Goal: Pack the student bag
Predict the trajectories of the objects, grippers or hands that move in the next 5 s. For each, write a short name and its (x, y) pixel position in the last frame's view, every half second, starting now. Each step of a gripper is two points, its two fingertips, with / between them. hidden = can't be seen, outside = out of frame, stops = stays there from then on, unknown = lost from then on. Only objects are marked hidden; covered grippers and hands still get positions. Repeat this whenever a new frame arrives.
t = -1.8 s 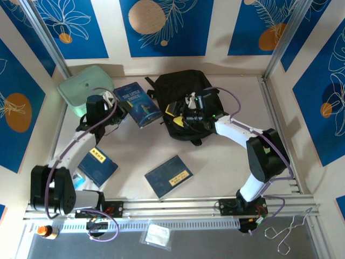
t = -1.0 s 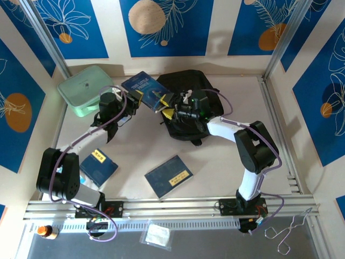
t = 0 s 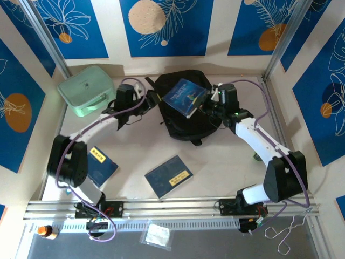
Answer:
blue Little Prince book: (185, 98) (213, 110) (201, 109) (209, 106) (216, 105) (220, 106) (227, 106) (231, 107) (225, 108) (212, 109) (199, 110)
black backpack: (188, 105) (188, 105) (171, 106) (170, 106) (170, 106) (170, 106) (170, 106) (170, 106) (171, 107) (173, 108) (175, 109)
robot's left gripper: (153, 105)/(160, 100) (179, 111)/(186, 109) (166, 123)/(174, 123) (169, 116)/(177, 121) (181, 128)/(186, 133) (194, 124)/(198, 127) (199, 123)/(202, 124) (202, 127)/(204, 127) (198, 111)/(198, 111) (193, 92)/(193, 92) (196, 90)/(196, 90)
robot's right gripper: (195, 103)/(195, 103) (219, 113)/(220, 114) (211, 113)/(211, 114) (215, 108)/(216, 109) (223, 108)/(224, 109) (228, 110)/(229, 111) (234, 111)/(235, 112) (236, 112)/(237, 113) (242, 114)/(243, 115) (224, 117)/(225, 118) (207, 118)/(207, 119)

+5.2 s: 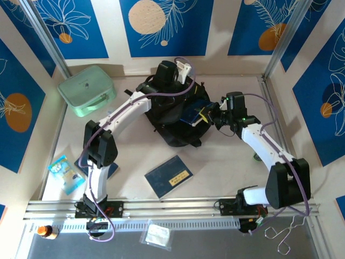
blue Little Prince book: (194, 110) (182, 108) hidden hidden hidden hidden hidden hidden hidden hidden hidden
navy book with yellow label: (169, 176) (169, 176) (169, 176) (169, 176) (169, 176) (169, 176) (169, 176) (169, 176) (164, 172) (153, 163) (151, 161)
robot's left gripper: (196, 89)/(196, 89) (197, 85)/(197, 85) (196, 89)/(196, 89) (195, 94)/(195, 94) (180, 107)/(188, 109) (132, 113)/(148, 110) (120, 113)/(137, 109) (119, 115)/(136, 111) (118, 115)/(135, 110) (105, 122)/(123, 115) (121, 138)/(135, 133)
robot's right gripper: (202, 113)/(202, 114) (191, 110)/(192, 111) (181, 105)/(183, 108) (190, 110)/(193, 115) (213, 118)/(220, 125) (183, 138)/(194, 140) (167, 156)/(178, 155) (164, 160)/(176, 158) (158, 158)/(168, 154) (136, 145)/(145, 142) (156, 144)/(165, 143)

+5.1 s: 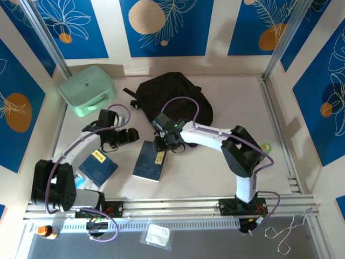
navy book with yellow label: (151, 161) (149, 161) (149, 158) (149, 158) (151, 156) (154, 152) (155, 150) (154, 150) (142, 130) (144, 96) (151, 85)
robot's left gripper: (124, 143)/(137, 138) (126, 150)/(137, 145) (119, 152)/(129, 146) (129, 160)/(135, 155) (134, 156)/(137, 154) (138, 145)/(141, 143) (142, 141)/(145, 139) (142, 142)/(143, 141) (129, 125)/(129, 124) (131, 91)/(131, 91) (139, 85)/(139, 84)
robot's right gripper: (159, 149)/(167, 147) (150, 148)/(157, 146) (143, 143)/(150, 141) (148, 144)/(154, 143) (150, 143)/(155, 142) (152, 141)/(157, 140) (154, 139)/(159, 139) (154, 139)/(159, 139) (153, 123)/(162, 123) (168, 110)/(176, 118) (166, 91)/(169, 103)

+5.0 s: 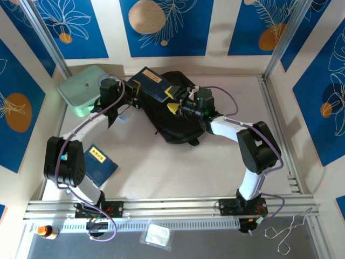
navy book with yellow label: (151, 85) (158, 88) (175, 92) (205, 99) (223, 106) (224, 109) (227, 109) (226, 111) (221, 115) (199, 120) (195, 117)
robot's left gripper: (139, 85)/(139, 84) (143, 85)/(143, 84) (144, 100)/(149, 93) (167, 113)/(176, 113) (187, 123)/(197, 129) (192, 126)/(199, 132) (192, 127)/(195, 130) (192, 125)/(192, 125) (185, 99)/(185, 99) (188, 101)/(188, 101) (188, 102)/(188, 102)
robot's right gripper: (166, 91)/(169, 103) (167, 91)/(167, 97) (182, 96)/(182, 97) (216, 104)/(216, 105) (229, 109)/(230, 110) (231, 113)/(231, 114) (233, 113)/(233, 114) (239, 115)/(240, 116) (229, 119)/(229, 120) (207, 123)/(208, 124) (201, 120)/(202, 121)

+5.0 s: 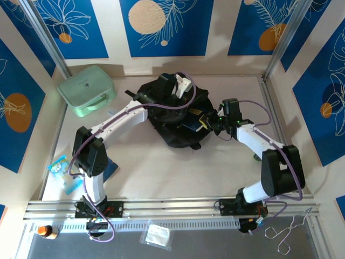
navy book with yellow label: (195, 117) (188, 113) (181, 110) (179, 109) hidden hidden hidden hidden hidden hidden hidden
navy book with yellow label: (96, 165) (96, 165) (96, 165) (96, 165) (96, 165) (96, 165) (99, 164) (111, 157) (128, 147) (133, 145) (133, 145)
robot's left gripper: (188, 102)/(188, 102) (188, 101)/(188, 101) (189, 102)/(189, 102) (188, 104)/(188, 104) (166, 112)/(181, 117) (107, 140)/(126, 133) (103, 162)/(118, 149) (118, 153)/(130, 140) (145, 145)/(158, 135) (121, 136)/(134, 125) (117, 148)/(127, 140)
robot's right gripper: (201, 121)/(202, 122) (190, 115)/(192, 117) (187, 115)/(189, 118) (199, 114)/(203, 120) (219, 108)/(229, 119) (203, 107)/(216, 116) (202, 105)/(215, 114) (205, 104)/(217, 113) (203, 105)/(216, 114) (162, 115)/(177, 116) (143, 136)/(149, 135)

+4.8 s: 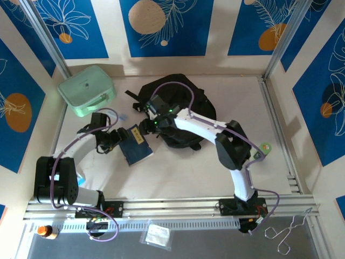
navy book with yellow label: (133, 145) (133, 145) (135, 143) (138, 139) (139, 128) (140, 115) (140, 102) (145, 98) (152, 97) (158, 96) (182, 94)
robot's left gripper: (114, 147)/(127, 138) (120, 150)/(127, 145) (122, 150)/(128, 146) (128, 139)/(132, 136) (130, 139)/(133, 137) (124, 126)/(124, 126) (127, 104)/(127, 103) (147, 98)/(147, 97) (148, 93)/(148, 93) (148, 100)/(150, 97) (148, 109)/(158, 104)
robot's right gripper: (144, 131)/(154, 130) (145, 140)/(149, 139) (147, 142)/(149, 142) (149, 141)/(151, 141) (149, 141)/(151, 141) (153, 116)/(161, 117) (171, 109)/(178, 116) (169, 103)/(173, 114) (162, 97)/(164, 107) (163, 101)/(164, 102) (185, 101)/(186, 102)

